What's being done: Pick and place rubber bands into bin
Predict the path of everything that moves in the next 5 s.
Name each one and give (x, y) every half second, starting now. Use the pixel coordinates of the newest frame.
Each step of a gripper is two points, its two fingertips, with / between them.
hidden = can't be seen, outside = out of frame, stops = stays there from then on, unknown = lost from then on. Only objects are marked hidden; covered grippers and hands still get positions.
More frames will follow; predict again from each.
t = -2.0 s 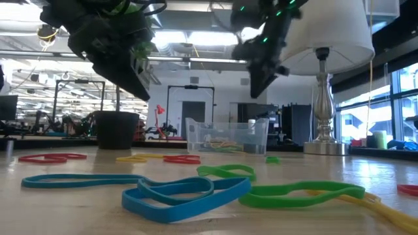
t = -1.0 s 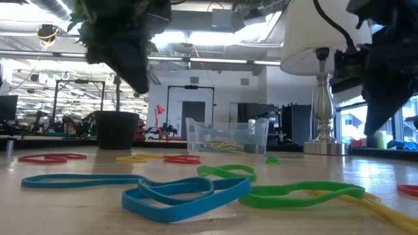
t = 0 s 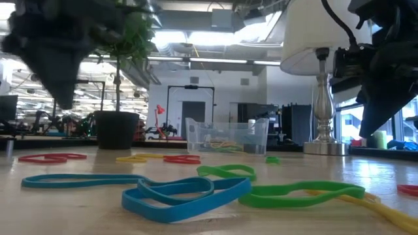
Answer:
red rubber band: (52, 158) (52, 158) (52, 158) (50, 152) (108, 114) (181, 90) (214, 118) (227, 134) (224, 141) stops
robot's left gripper: (68, 109)/(68, 109) (31, 133)/(46, 137) (54, 156)/(77, 161) (59, 160)/(61, 160) (115, 99)/(115, 99) (201, 57)/(201, 57) (231, 99)/(231, 99) (224, 139)/(224, 138) (224, 127)/(229, 126) (210, 106)/(214, 105) (179, 81)/(179, 81)
robot's right gripper: (364, 138)/(364, 138) (362, 137)/(362, 137) (357, 133)/(356, 134) (353, 130)/(353, 131) (350, 128)/(349, 128) (339, 127)/(339, 128) (318, 122)/(319, 123) (312, 119)/(313, 120) (310, 119)/(311, 119) (315, 121)/(316, 121) (331, 130)/(331, 131)

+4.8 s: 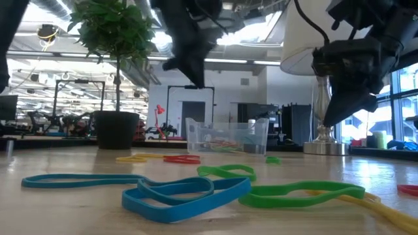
small black object: hidden hidden hidden hidden hidden hidden hidden hidden (218, 84) (217, 127) (215, 140)
robot's left gripper: (202, 89)/(202, 88) (147, 73)/(147, 73) (108, 91)/(108, 91) (99, 95)/(99, 94) (112, 84)/(112, 84) (117, 79)/(117, 79) (114, 79)/(113, 79) (114, 78)/(114, 78) (121, 80)/(121, 79) (131, 84)/(131, 84) (131, 82)/(131, 82)
robot's right gripper: (325, 127)/(325, 128) (338, 121)/(339, 121) (413, 88)/(413, 88) outside outside outside outside (254, 55)/(254, 55) (213, 86)/(213, 86) (220, 130)/(221, 130) (222, 128)/(226, 128)

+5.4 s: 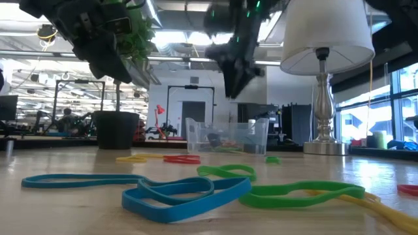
yellow rubber band: (140, 158) (140, 158) (140, 158) (140, 158) (140, 158) (148, 149) (185, 118) (223, 87) (225, 118) (227, 138) (227, 141)
robot's left gripper: (130, 82)/(130, 82) (124, 79)/(124, 79) (152, 101)/(152, 101) (149, 145)/(153, 145) (142, 159)/(144, 160) (156, 143)/(156, 143) (194, 90)/(194, 90) (226, 78)/(226, 78) (232, 121)/(232, 121) (225, 131)/(226, 132) (229, 108)/(230, 111)
robot's right gripper: (227, 98)/(232, 99) (273, 80)/(279, 84) (357, 108)/(359, 110) (368, 141)/(369, 143) (369, 140)/(369, 142) (369, 140)/(368, 142) (366, 140)/(366, 141) (358, 137)/(358, 139) (353, 135)/(355, 138) (345, 133)/(347, 136) (345, 134)/(348, 136)

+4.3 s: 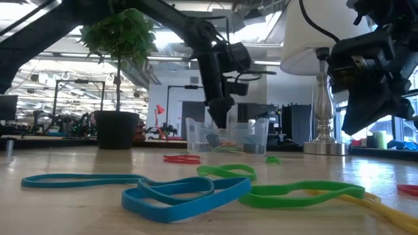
red rubber band: (410, 190) (410, 190) (410, 190) (410, 190) (410, 190) (410, 190) (410, 190) (406, 190) (307, 100) (235, 71) (230, 119)
robot's left gripper: (224, 133)/(224, 133) (227, 126)/(229, 128) (232, 80)/(233, 80) (208, 95)/(208, 95) (173, 103)/(173, 103) (135, 87)/(135, 87) (126, 81)/(126, 81) (122, 79)/(122, 79) (124, 79)/(124, 79) (139, 84)/(139, 84) (143, 88)/(143, 88)
robot's right gripper: (345, 133)/(348, 136) (345, 134)/(348, 136) (346, 134)/(347, 136) (342, 129)/(343, 130) (334, 80)/(334, 80) outside outside outside (316, 71)/(316, 71) (222, 46)/(222, 46) (229, 112)/(229, 112)

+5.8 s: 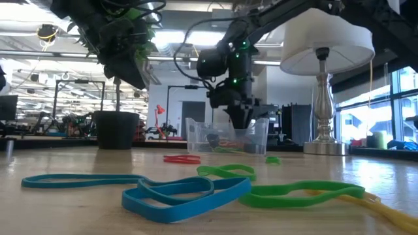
blue rubber band: hidden hidden hidden hidden hidden hidden hidden hidden (70, 71) (175, 86) (223, 112)
robot's left gripper: (143, 89)/(143, 89) (127, 92)/(127, 92) (96, 82)/(96, 82) (53, 78)/(53, 78) outside outside outside outside (98, 63)/(98, 63) (202, 74)/(202, 74) (228, 109)/(228, 109)
robot's right gripper: (239, 136)/(241, 136) (241, 104)/(243, 104) (299, 92)/(299, 92) (363, 108)/(363, 109) (359, 107)/(359, 108) (353, 103)/(352, 104) (349, 101)/(349, 102) (348, 100)/(347, 100) (336, 95)/(335, 95) (332, 95)/(333, 96) (315, 97)/(316, 97)

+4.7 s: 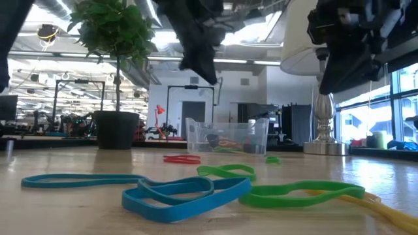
blue rubber band: (216, 91) (225, 125) (227, 140) (232, 142) stops
green rubber band: (272, 160) (272, 160) (272, 160) (272, 160) (272, 160) (272, 160) (272, 160) (272, 160) (274, 157) (254, 118) (238, 110)
robot's left gripper: (214, 84)/(214, 84) (228, 128)/(228, 128) (223, 148)/(224, 147) (224, 120)/(228, 119) (227, 87)/(228, 87) (209, 91)/(209, 91) (146, 92)/(146, 92) (108, 103)/(108, 103) (98, 108)/(98, 108) (118, 108)/(118, 108) (131, 108)/(131, 108)
robot's right gripper: (322, 95)/(323, 95) (313, 98)/(313, 98) (311, 99)/(311, 99) (313, 101)/(314, 101) (324, 101)/(324, 101) (305, 94)/(305, 94) (266, 109)/(266, 109) (260, 151)/(276, 151) (271, 175)/(278, 174) (271, 112)/(272, 112) (237, 99)/(237, 99)

